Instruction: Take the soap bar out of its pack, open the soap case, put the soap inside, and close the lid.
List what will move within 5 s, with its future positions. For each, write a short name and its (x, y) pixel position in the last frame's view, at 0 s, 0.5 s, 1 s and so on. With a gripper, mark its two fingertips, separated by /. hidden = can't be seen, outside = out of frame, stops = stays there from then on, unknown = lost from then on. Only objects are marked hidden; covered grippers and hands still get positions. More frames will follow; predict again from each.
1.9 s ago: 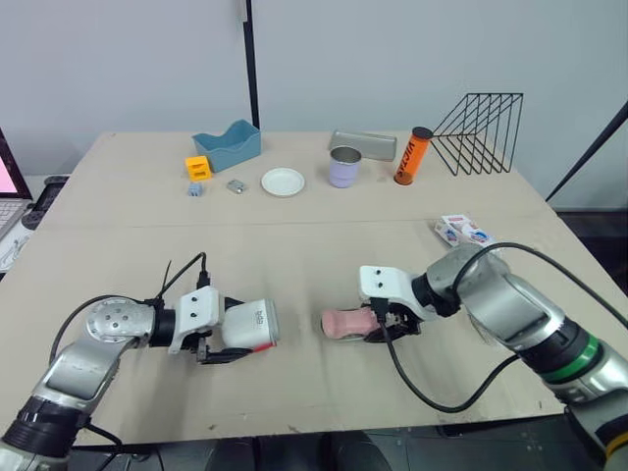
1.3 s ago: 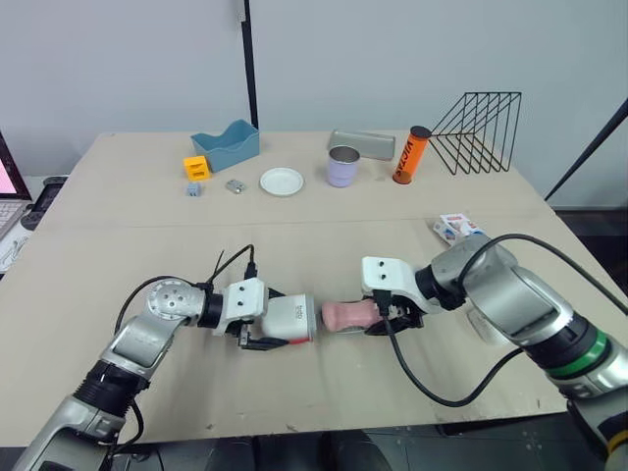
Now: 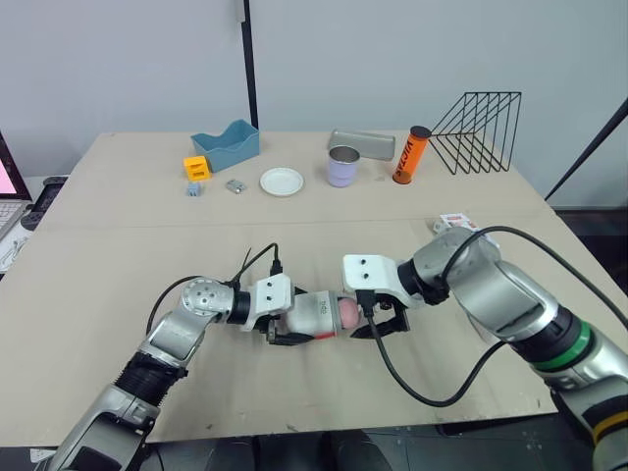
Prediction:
pink soap bar: (332, 314) (321, 311) (319, 308) (315, 305) (310, 302) (326, 317) (326, 317) (325, 312) hidden hidden hidden
white soap case with red tab: (313, 314) (314, 312) (312, 309) (309, 306) (303, 303) (319, 318) (319, 318) (318, 311) (319, 303) (319, 297) (314, 297)
left gripper: (316, 338)/(317, 295) (317, 335)/(318, 293) (315, 332)/(317, 291) (313, 329)/(314, 288) (306, 327)/(307, 286) (320, 343)/(321, 298) (320, 343)/(321, 298) (319, 336)/(320, 291) (322, 328)/(323, 284) (322, 322)/(321, 277) (317, 322)/(318, 275)
right gripper: (349, 337)/(345, 288) (360, 316)/(358, 271) (350, 309)/(350, 303) (339, 312)/(339, 305) (372, 281)/(375, 264) (451, 286)/(461, 252) (436, 291)/(461, 269) (373, 301)/(381, 306) (334, 303)/(344, 307) (317, 297)/(329, 304) (312, 295)/(324, 303)

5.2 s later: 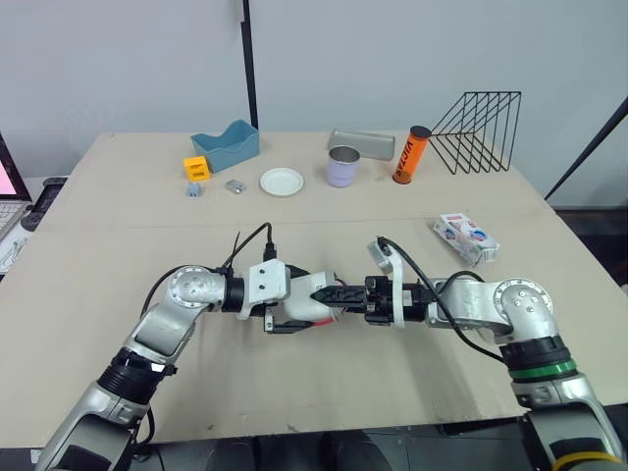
pink soap bar: hidden hidden (358, 263) (352, 277) (347, 290) (343, 298) stops
white soap case with red tab: (311, 298) (339, 276) (353, 268) (348, 281) (343, 295) (340, 302) stops
left gripper: (315, 324)/(316, 276) (297, 318)/(293, 272) (294, 314)/(287, 271) (313, 315)/(306, 273) (332, 316)/(324, 275) (343, 315)/(335, 276) (343, 314)/(335, 275) (342, 313)/(335, 275) (336, 317)/(329, 273) (338, 309)/(332, 275) (339, 308)/(333, 277)
right gripper: (309, 296)/(322, 304) (334, 279)/(348, 275) (347, 274)/(360, 261) (345, 290)/(353, 270) (343, 306)/(345, 279) (341, 314)/(340, 284) stops

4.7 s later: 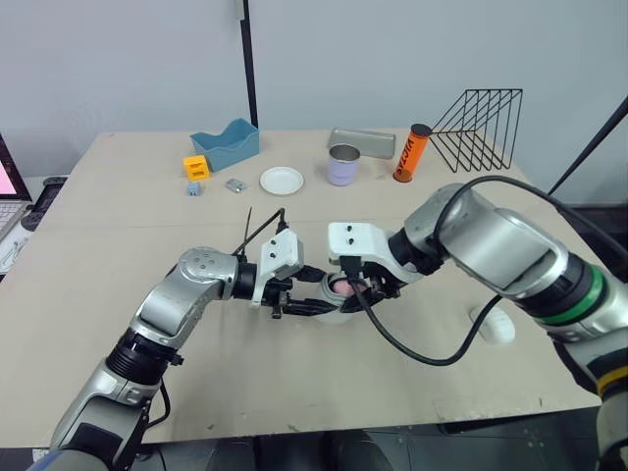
pink soap bar: (341, 294) (341, 294) (342, 294) (343, 293) (340, 293) (334, 294) (334, 294) (349, 300) stops
white soap case with red tab: (339, 298) (338, 299) (338, 299) (338, 297) (336, 296) (332, 297) (332, 297) (347, 302) stops
left gripper: (339, 307)/(333, 276) (339, 309)/(333, 278) (337, 308)/(332, 278) (338, 305)/(333, 276) (336, 304)/(330, 276) (330, 306)/(322, 279) (331, 308)/(320, 282) (347, 314)/(338, 287) (349, 318)/(341, 290) (344, 317)/(337, 290) (344, 317)/(337, 290)
right gripper: (339, 311)/(339, 282) (337, 312)/(336, 283) (335, 311)/(334, 281) (333, 312)/(332, 275) (338, 312)/(337, 266) (364, 297)/(368, 255) (403, 268)/(423, 234) (463, 302)/(488, 277) (477, 321)/(506, 299) (474, 331)/(500, 313) (468, 324)/(491, 305)

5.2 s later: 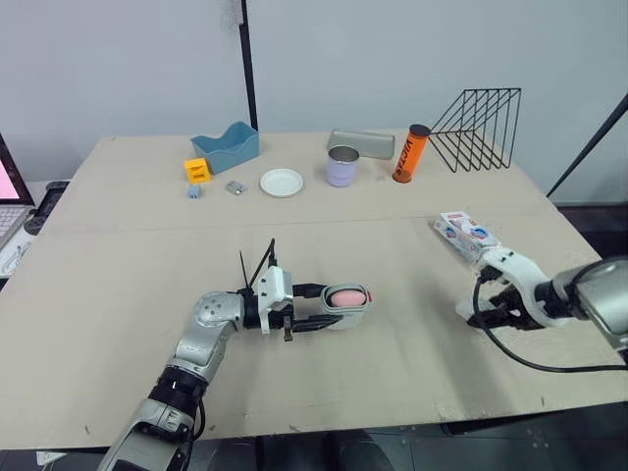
white soap case with red tab: (345, 306) (344, 308) (344, 305) (352, 304) (356, 303) (357, 302) (358, 301) (359, 300) (359, 298) stops
white soap case lid: (479, 314) (442, 268) (398, 255) (376, 277) (363, 288) stops
left gripper: (344, 317)/(337, 290) (342, 318)/(335, 291) (343, 315)/(336, 288) (351, 315)/(345, 288) (355, 314)/(350, 287) (356, 314)/(351, 286) (358, 313)/(353, 286) (359, 312)/(354, 285) (361, 309)/(356, 282) stops
right gripper: (466, 322)/(487, 301) (430, 281)/(448, 253) (390, 271)/(400, 239) (374, 294)/(372, 260) (364, 306)/(358, 271) (362, 307)/(355, 273) (361, 305)/(355, 272) (362, 304)/(356, 271) (364, 303)/(357, 271) (362, 301)/(356, 269) (360, 298)/(354, 268)

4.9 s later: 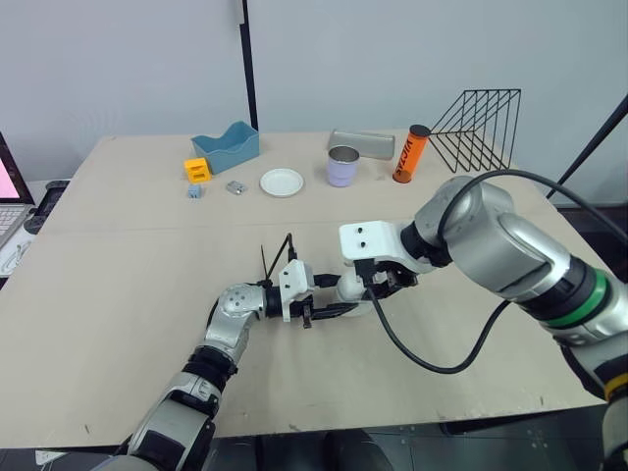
right gripper: (360, 298)/(354, 268) (359, 297)/(353, 267) (359, 301)/(352, 266) (364, 308)/(356, 265) (368, 315)/(359, 264) (397, 294)/(391, 249) (404, 257)/(403, 237) (378, 259)/(376, 253) (361, 282)/(359, 277) stops

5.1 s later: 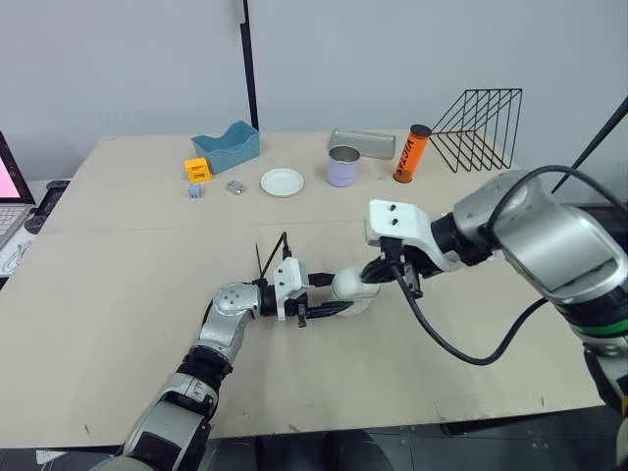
white soap case with red tab: (353, 294) (353, 294) (353, 294) (353, 294) (353, 294) (350, 294) (343, 292) (340, 291) (349, 298) (337, 294) (339, 295)
white soap case lid: (355, 283) (355, 283) (355, 283) (355, 283) (355, 283) (352, 282) (346, 277) (342, 268) (348, 268) (332, 270) (333, 271)
left gripper: (354, 303)/(348, 280) (354, 303)/(348, 280) (353, 303)/(347, 280) (353, 303)/(347, 280) (353, 303)/(347, 280) (350, 303)/(344, 279) (344, 299)/(338, 276) (342, 289)/(335, 274) (352, 284)/(343, 289) (324, 277)/(309, 284) (260, 273)/(234, 254)
right gripper: (361, 281)/(360, 275) (360, 280)/(359, 274) (360, 278)/(359, 272) (360, 277)/(358, 271) (358, 274)/(357, 268) (361, 247)/(363, 232) (391, 288)/(396, 242) (397, 301)/(402, 254) (391, 297)/(401, 255) (381, 294)/(393, 252) (372, 275)/(390, 237)

